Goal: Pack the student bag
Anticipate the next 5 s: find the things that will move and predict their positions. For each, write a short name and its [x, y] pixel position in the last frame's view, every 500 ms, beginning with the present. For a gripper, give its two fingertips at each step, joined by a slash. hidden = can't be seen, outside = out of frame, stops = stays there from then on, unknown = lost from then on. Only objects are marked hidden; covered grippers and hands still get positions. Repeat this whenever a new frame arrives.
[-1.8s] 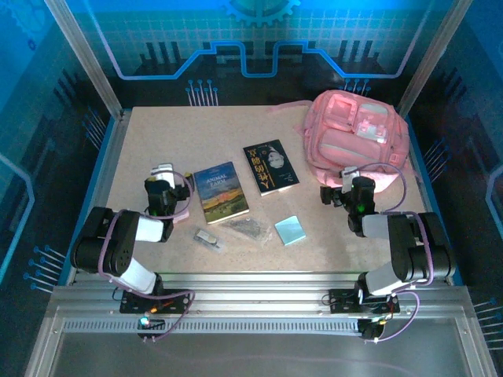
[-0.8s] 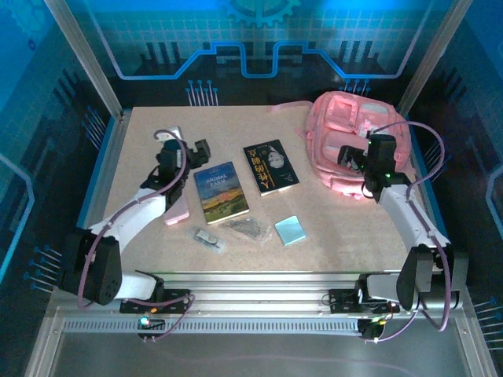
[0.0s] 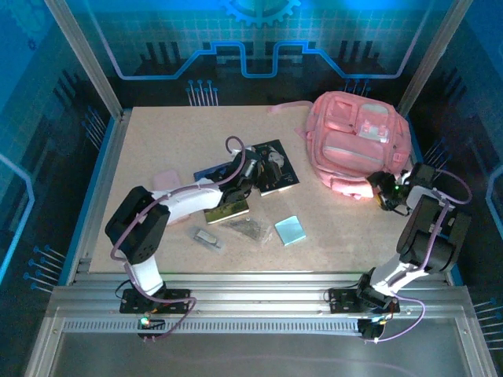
pink backpack: [358, 143] [344, 140] [317, 142] [309, 142] [310, 142] [298, 139] [289, 135] [290, 131] [293, 130] [294, 132] [299, 135]
robot's left gripper: [251, 178]/[275, 171] [258, 188]/[281, 181] [252, 181]/[274, 172] [246, 180]/[267, 169] [255, 189]/[277, 181] [283, 192]/[304, 190] [298, 179]/[317, 182] [294, 155]/[311, 156] [302, 154]/[309, 155] [302, 163]/[303, 163] [263, 164]/[263, 164]
robot's right gripper: [368, 181]/[375, 196] [341, 180]/[341, 181] [283, 158]/[283, 159] [322, 149]/[334, 161] [338, 168]/[348, 181] [334, 168]/[334, 169] [317, 152]/[318, 153] [315, 145]/[315, 146] [314, 147]/[315, 147] [315, 153]/[315, 154] [324, 158]/[325, 158]

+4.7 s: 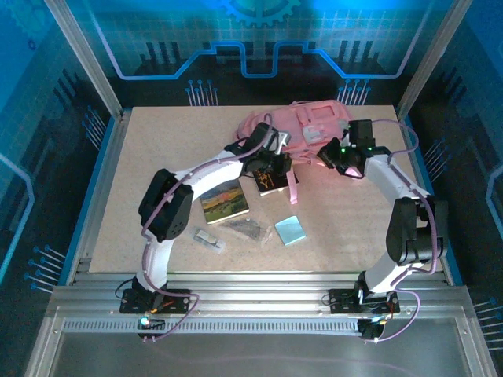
pink backpack: [295, 133] [302, 136] [310, 140] [312, 143] [312, 145] [312, 145] [314, 145] [317, 147] [317, 148] [313, 146] [313, 143]
robot's left gripper: [288, 165]/[288, 165] [259, 165]/[260, 165] [303, 169]/[304, 169] [311, 182]/[312, 182] [296, 188]/[297, 188] [261, 170]/[261, 170] [298, 187]/[299, 187] [317, 185]/[317, 185] [316, 192]/[317, 192] [290, 181]/[290, 181] [268, 157]/[269, 157]
robot's right gripper: [319, 156]/[319, 157] [327, 157]/[328, 158] [333, 155]/[344, 168] [312, 163]/[320, 178] [313, 178]/[313, 179] [325, 175]/[325, 175] [350, 156]/[356, 166] [350, 164]/[361, 181] [328, 177]/[332, 185] [335, 177]/[335, 177] [347, 171]/[347, 172]

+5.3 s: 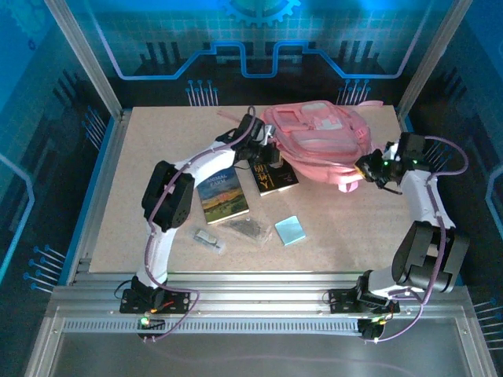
pink backpack: [317, 141] [329, 143] [328, 143] [325, 143] [322, 142] [323, 141] [325, 140] [324, 145] stops
robot's left gripper: [277, 158]/[278, 158] [310, 162]/[311, 162] [309, 173]/[309, 173] [283, 155]/[284, 155] [299, 170]/[299, 170] [288, 164]/[289, 165] [261, 158]/[278, 158] [240, 164]/[259, 160] [205, 171]/[225, 163] [203, 195]/[216, 187] [205, 191]/[218, 184]
robot's right gripper: [355, 165]/[357, 168] [344, 161]/[352, 185] [338, 180]/[339, 181] [360, 178]/[360, 178] [329, 165]/[337, 188] [334, 176]/[334, 177] [335, 169]/[340, 182] [303, 164]/[317, 173] [245, 182]/[256, 183] [235, 189]/[243, 189] [231, 187]/[236, 188]

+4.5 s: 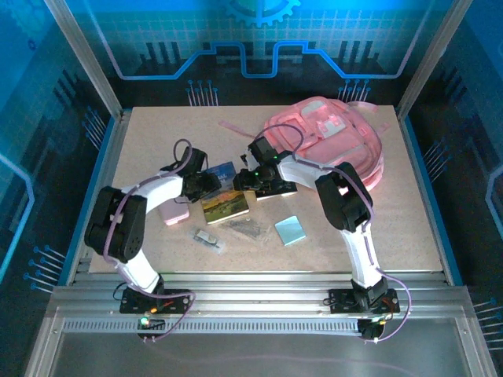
Animal Farm book with landscape cover: [221, 192] [221, 190] [227, 183] [236, 178] [232, 169] [223, 158] [214, 149] [222, 151] [279, 143] [326, 144] [348, 155]
robot's left gripper: [202, 194]/[215, 187] [205, 191]/[218, 184] [200, 189]/[220, 178] [211, 182]/[228, 167] [230, 171]/[231, 170] [212, 153]/[214, 151] [207, 145]/[208, 143] [210, 148]/[211, 146] [229, 147]/[242, 134] [286, 155]/[305, 151] [297, 175]/[316, 173]
robot's right gripper: [235, 189]/[243, 189] [231, 187]/[236, 188] [232, 181]/[233, 181] [246, 178]/[247, 178] [253, 176]/[254, 177] [249, 159]/[265, 172] [225, 163]/[235, 182] [230, 156]/[231, 163] [279, 145]/[280, 147] [357, 151]/[359, 153] [365, 165]/[366, 167]

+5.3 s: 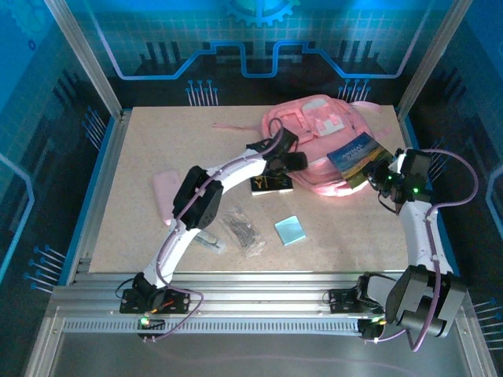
pink backpack: [321, 144] [302, 146] [299, 149] [299, 153] [300, 157] [301, 155] [302, 158] [302, 159] [301, 158] stops
Animal Farm book with landscape cover: [361, 161] [361, 164] [362, 165] [362, 165] [362, 166] [363, 167] [366, 168] [370, 168] [370, 167] stops
black book with gold lettering: [269, 167] [240, 155] [233, 153] [231, 152] [229, 154] stops
robot's left gripper: [282, 168]/[300, 164] [243, 156]/[262, 152] [281, 146]/[297, 157] [282, 163]/[295, 178] [291, 173]/[303, 188] [289, 178]/[299, 195] [300, 190]/[300, 190] [306, 180]/[306, 180] [293, 180]/[301, 196] [302, 184]/[302, 185] [300, 167]/[300, 167]
robot's right gripper: [364, 168]/[366, 170] [364, 171]/[365, 173] [364, 174]/[366, 176] [365, 171]/[367, 174] [365, 172]/[367, 174] [366, 174]/[367, 176] [369, 174]/[370, 176] [373, 175]/[374, 177] stops

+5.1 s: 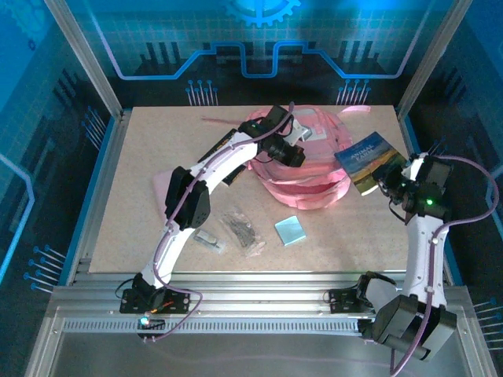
pink backpack: [299, 156] [299, 153] [299, 151] [296, 147] [289, 142] [289, 142] [289, 142] [288, 142] [290, 142] [298, 145] [299, 146]
Animal Farm book with landscape cover: [371, 163] [372, 169] [373, 176] [343, 185] [336, 177] [337, 177] [337, 176] [329, 171] [318, 172] [311, 169] [297, 146]
robot's left gripper: [302, 163]/[302, 163] [302, 154]/[302, 154] [300, 141]/[300, 141] [302, 138]/[302, 138] [298, 152]/[307, 154] [286, 167]/[295, 170] [294, 172]/[294, 172] [302, 138]/[302, 138] [304, 118]/[305, 118] [313, 127]/[313, 127] [319, 122]/[319, 122]
robot's right gripper: [374, 171]/[376, 173] [379, 172]/[381, 174] [375, 184]/[376, 186] [347, 191]/[348, 193] [340, 183]/[341, 186] [340, 185]/[341, 187] [340, 185]/[341, 188] [338, 176]/[339, 178] [324, 180]/[325, 183] [320, 178]/[321, 180] [299, 151]/[299, 153]

